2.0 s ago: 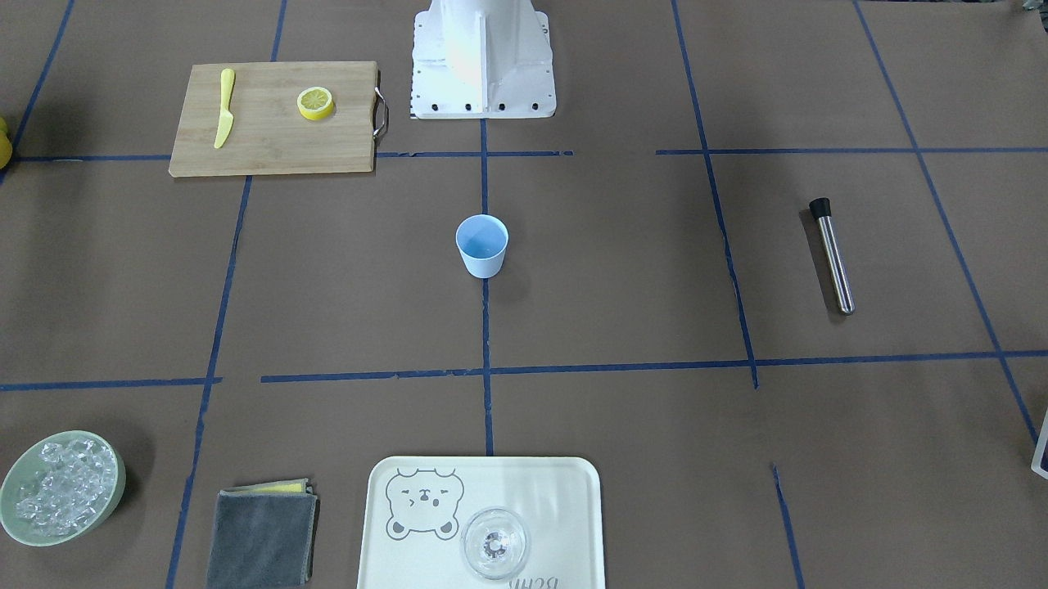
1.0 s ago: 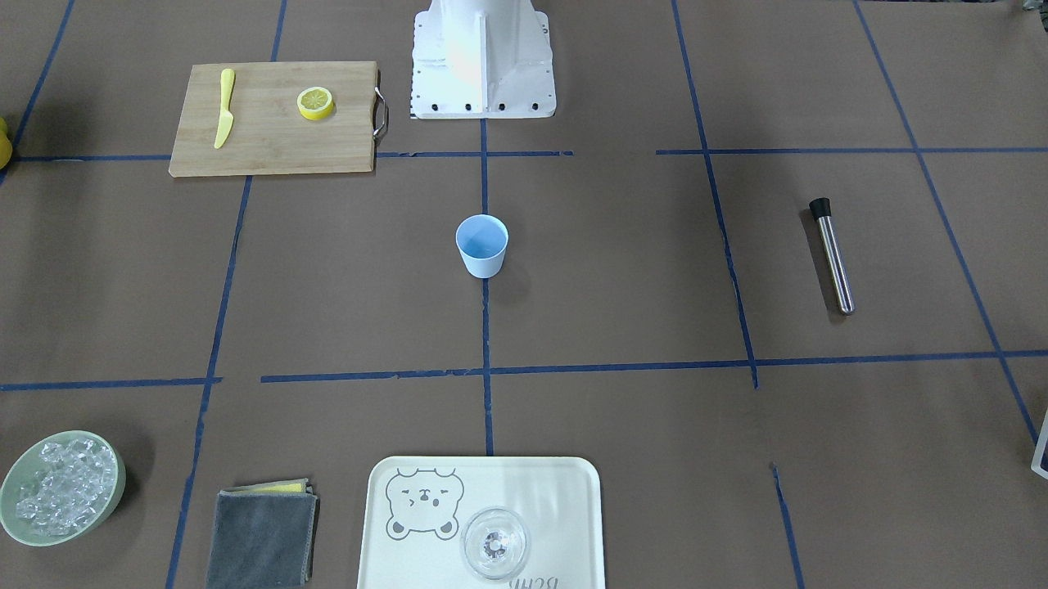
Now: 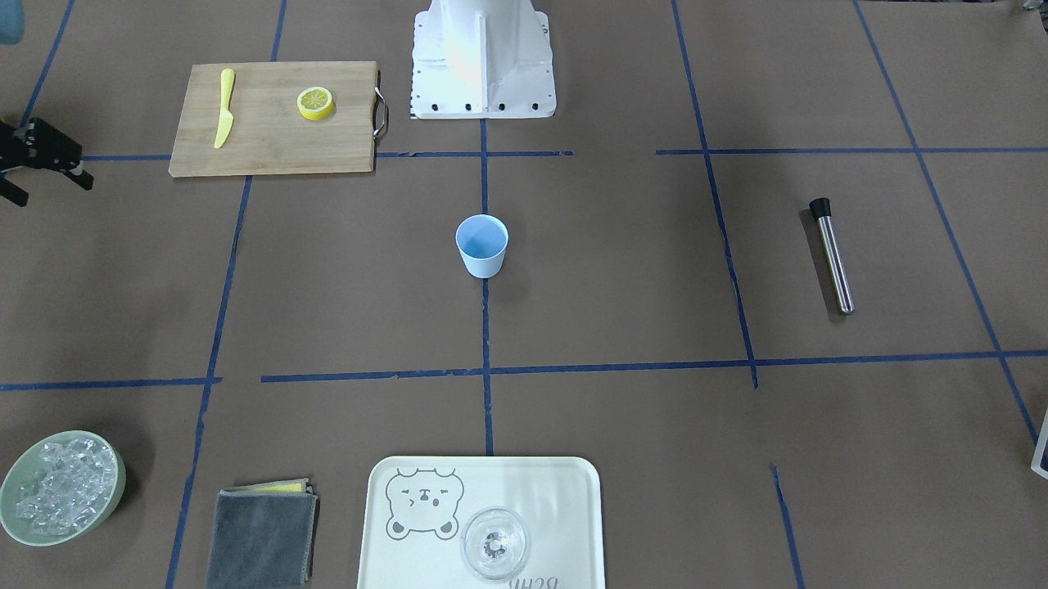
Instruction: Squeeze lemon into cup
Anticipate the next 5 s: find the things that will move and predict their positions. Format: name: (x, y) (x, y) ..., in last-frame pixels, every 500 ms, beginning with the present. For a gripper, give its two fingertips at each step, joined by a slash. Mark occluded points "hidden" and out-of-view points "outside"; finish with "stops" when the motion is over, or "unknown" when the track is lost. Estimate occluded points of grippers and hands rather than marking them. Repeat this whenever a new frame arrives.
robot's right gripper: (89, 185)/(28, 200) (232, 137)/(176, 150) (317, 96)/(265, 107) (337, 94)/(287, 103) (342, 99)/(292, 106) (339, 99)/(291, 106) (336, 101)/(291, 107) (332, 104)/(299, 108) (332, 99)/(299, 104) (321, 95)/(304, 98) (318, 100)/(300, 102)

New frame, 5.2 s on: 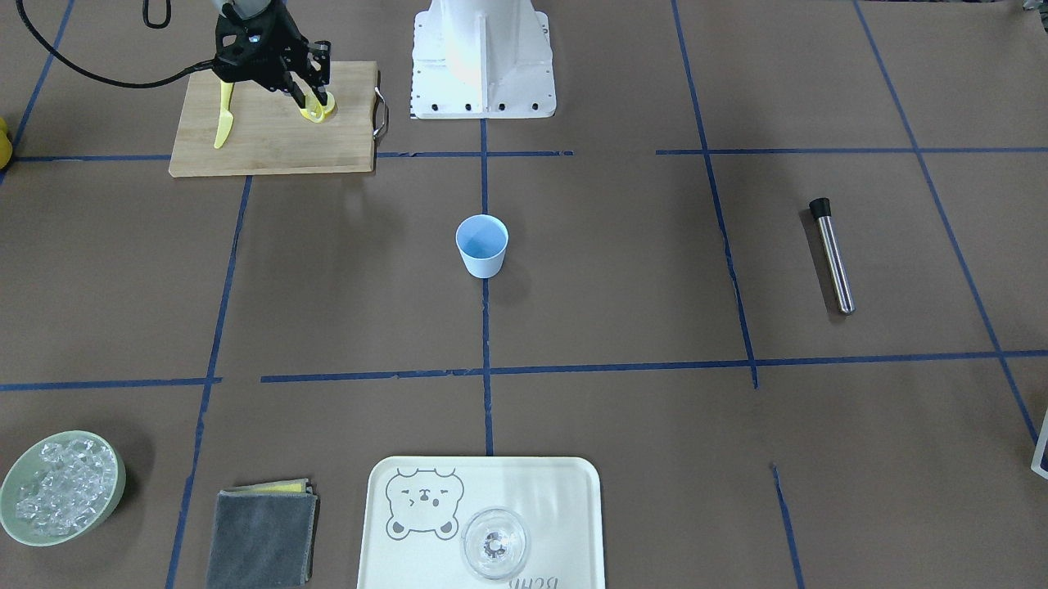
yellow lemon slice: (313, 110) (371, 139) (431, 182) (467, 214) (476, 231) (480, 241) stops
robot's left gripper: outside outside outside outside outside outside outside/(1030, 186) (1000, 236)/(939, 222) (958, 252)/(900, 245) (899, 267)/(848, 264) (866, 269)/(819, 266)
robot's right gripper: (325, 103)/(307, 106) (379, 131)/(361, 133) (446, 179)/(425, 181) (483, 216)/(462, 217) (488, 226)/(462, 226) (499, 221)/(454, 221) (462, 194)/(408, 196) (397, 192)/(342, 193) (392, 194)/(337, 195) (383, 196)/(329, 196) (357, 198)/(302, 199)

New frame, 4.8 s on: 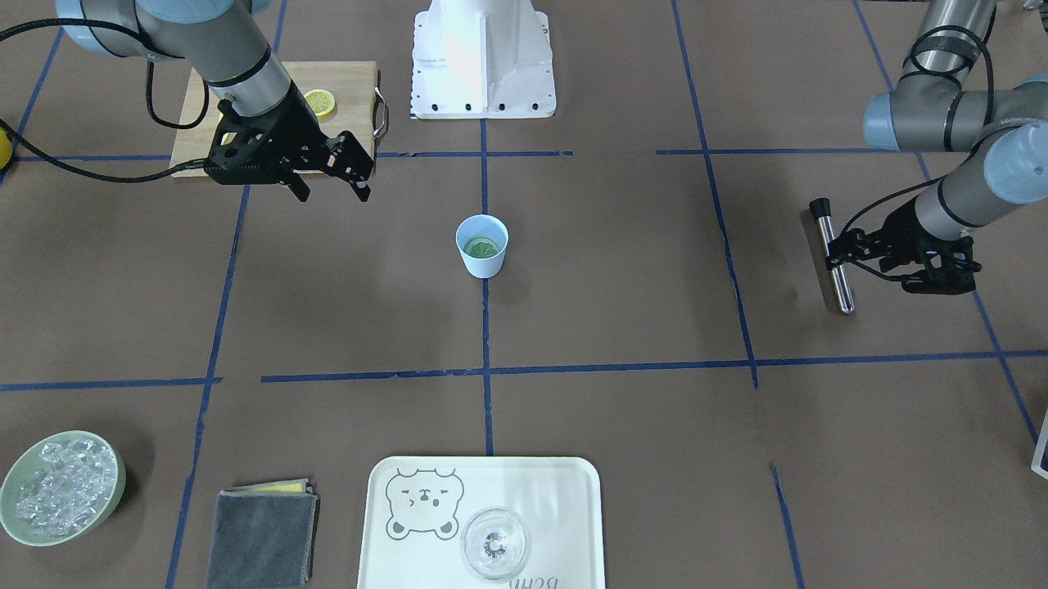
steel muddler with black tip: (832, 255) (832, 258) (832, 260) (813, 254) (733, 236) (641, 216) (549, 195) (517, 194) (499, 196) (485, 202) (481, 214)
robot's left gripper: (878, 267)/(829, 265) (855, 272)/(811, 268) (838, 278)/(822, 276) (832, 276)/(815, 273) (741, 262)/(723, 255) (619, 245)/(600, 236) (541, 220)/(521, 210) (489, 209)/(470, 195) (486, 211)/(467, 198) (489, 214)/(471, 202) (483, 227)/(465, 216)
robot's right gripper: (364, 198)/(309, 198) (356, 198)/(301, 199) (356, 198)/(301, 199) (354, 194)/(298, 195) (340, 187)/(285, 188) (322, 184)/(266, 184) (274, 192)/(218, 190) (229, 197)/(172, 194) (196, 199)/(138, 195) (168, 190)/(110, 188) (165, 190)/(107, 188)

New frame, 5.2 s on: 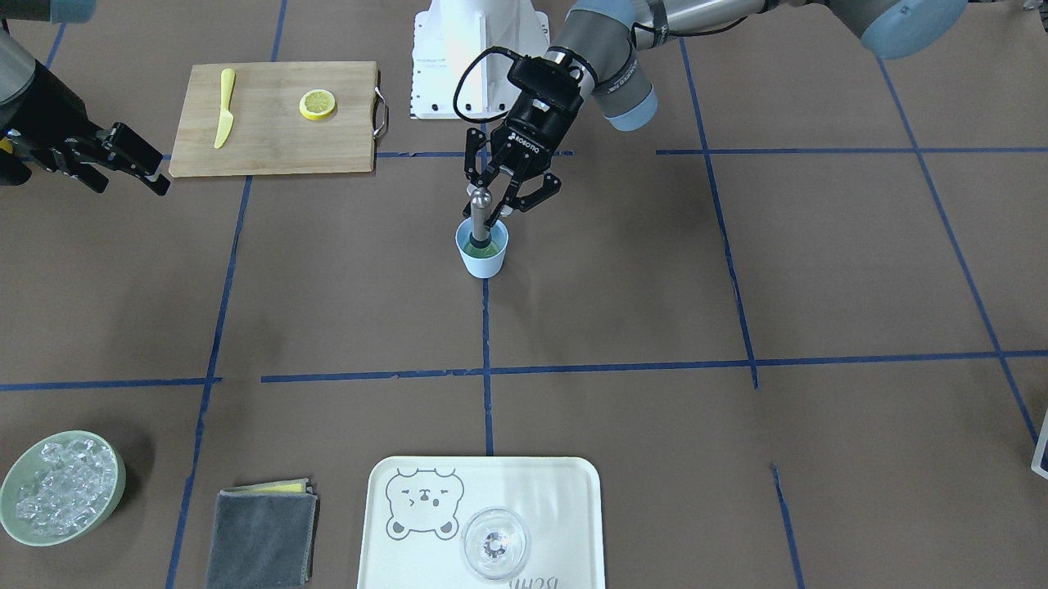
steel muddler with black tip: (480, 219) (481, 228) (478, 225) (466, 196) (457, 169) (486, 175) (559, 192) (653, 214) (737, 227) (806, 226) (813, 235)
robot's left gripper: (483, 232)/(465, 221) (486, 245)/(468, 235) (484, 247)/(467, 238) (466, 217)/(449, 206) (454, 176)/(435, 165) (480, 181)/(460, 171) (536, 215)/(520, 204) (641, 239)/(623, 230) (757, 246)/(739, 242) (813, 246)/(796, 245) (822, 254)/(805, 254)
robot's right gripper: (165, 190)/(107, 188) (165, 188)/(108, 186) (166, 187)/(109, 185) (169, 184)/(112, 183) (170, 181)/(114, 180) (166, 182)/(110, 180) (162, 184)/(106, 181) (154, 189)/(97, 186) (109, 193)/(49, 190) (91, 192)/(30, 191) (90, 191)/(29, 190)

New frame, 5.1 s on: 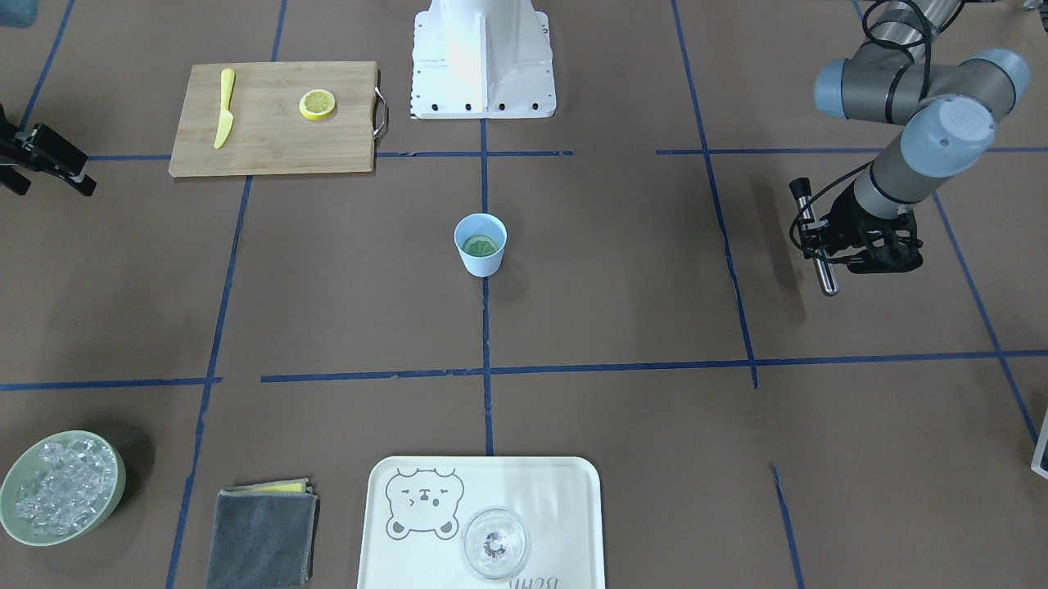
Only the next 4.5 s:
robot's left gripper: (822, 254)/(806, 255) (822, 264)/(806, 264) (821, 268)/(805, 268) (835, 265)/(792, 266) (919, 270)/(859, 262) outside/(1026, 238) outside outside outside outside
robot's right gripper: (90, 191)/(29, 190) (91, 190)/(30, 189) (91, 189)/(30, 189) (91, 189)/(30, 189) (48, 195)/outside outside outside stops

